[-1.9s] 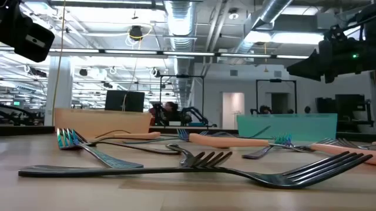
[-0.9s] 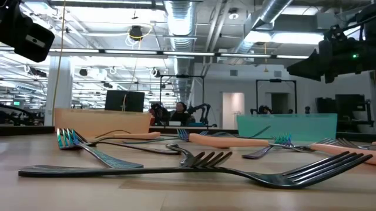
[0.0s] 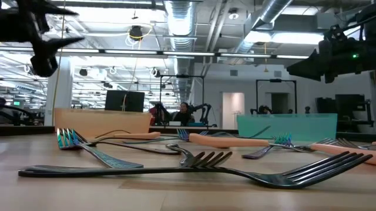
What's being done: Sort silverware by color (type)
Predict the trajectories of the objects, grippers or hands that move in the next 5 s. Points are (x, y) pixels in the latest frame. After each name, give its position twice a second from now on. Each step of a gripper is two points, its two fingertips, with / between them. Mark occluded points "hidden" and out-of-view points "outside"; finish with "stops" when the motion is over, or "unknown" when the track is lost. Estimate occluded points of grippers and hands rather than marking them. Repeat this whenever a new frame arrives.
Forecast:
iridescent fork: (239, 135) (239, 135) (239, 135) (239, 135) (239, 135) (239, 135) (239, 135) (239, 135) (239, 135) (234, 120) (235, 91)
robot's left gripper: (84, 39)/(80, 19) (86, 20)/(82, 1) outside outside outside outside stops
robot's right gripper: (286, 72)/(289, 74) (286, 70)/(289, 75) (286, 67)/(288, 78) (297, 3)/(294, 15) (271, 17)/(275, 29) (241, 73)/(246, 79) (230, 120)/(236, 120) (231, 142)/(236, 140) (232, 143)/(236, 142) (233, 139)/(233, 139) (223, 89)/(223, 90)

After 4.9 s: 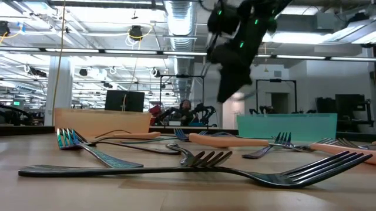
iridescent fork: (227, 99) (268, 60) (290, 84) hidden hidden hidden hidden hidden hidden hidden hidden
robot's right gripper: (220, 103)/(221, 103) (261, 65)/(262, 65) (281, 89)/(281, 89) (288, 117)/(288, 117) (293, 135)/(294, 135) (293, 138)/(295, 138) (275, 113)/(278, 114) (246, 79)/(247, 81) (299, 78)/(296, 85) (370, 68)/(358, 75) outside

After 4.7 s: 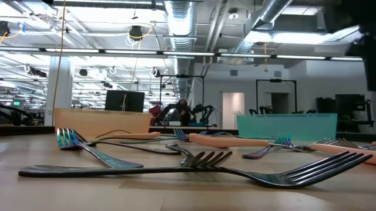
orange-handled fork: (374, 147) (374, 147) (374, 147) (374, 147) (374, 147) (374, 144) (357, 115) (296, 75) (241, 30) (221, 4) hidden
robot's right gripper: outside outside outside outside outside outside outside (265, 73)/(266, 75) (211, 3)/(212, 7) outside outside

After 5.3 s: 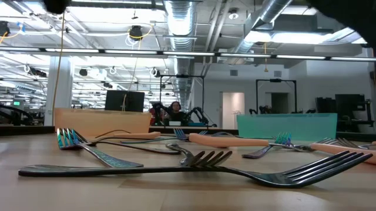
robot's right gripper: outside outside outside outside outside outside (211, 32)/(207, 35) (220, 14)/(217, 20) (226, 29)/(224, 34) (258, 46)/(253, 51) (300, 76)/(292, 82)

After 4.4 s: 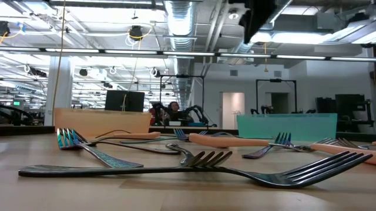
black fork: (199, 171) (199, 171) (199, 171) (199, 171) (199, 171) (199, 171) (199, 171) (199, 171) (199, 171) (199, 171) (215, 170)
black fork: (194, 156) (194, 156) (194, 156) (194, 156) (194, 156) (194, 156) (194, 156) (187, 156) (175, 157) (163, 157) (169, 155)
robot's right gripper: (251, 39)/(246, 45) (300, 73)/(292, 79) (247, 88)/(244, 92) (245, 79)/(238, 91) (253, 88)/(239, 108) (242, 99)/(237, 117) (228, 143)/(226, 146) (230, 155)/(228, 155) (221, 174)/(222, 168) (219, 187)/(222, 181) (235, 191)/(235, 191)

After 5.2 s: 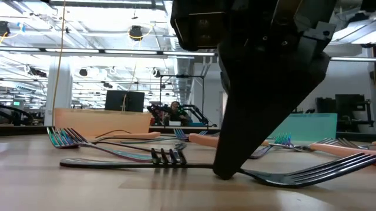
black fork: (223, 169) (181, 117) (144, 77) (131, 76) (128, 64) (137, 56) (134, 55) (120, 70) (110, 83) (107, 90) (108, 94)
robot's right gripper: (238, 183)/(238, 183) (178, 89)/(179, 90) (153, 83)/(154, 84) (125, 78)/(126, 78) (132, 69)/(132, 70) (138, 58)/(138, 59) (129, 58)/(129, 59) (121, 72)/(121, 72) (112, 85)/(112, 86) (111, 94)/(111, 94) (114, 105)/(115, 105)

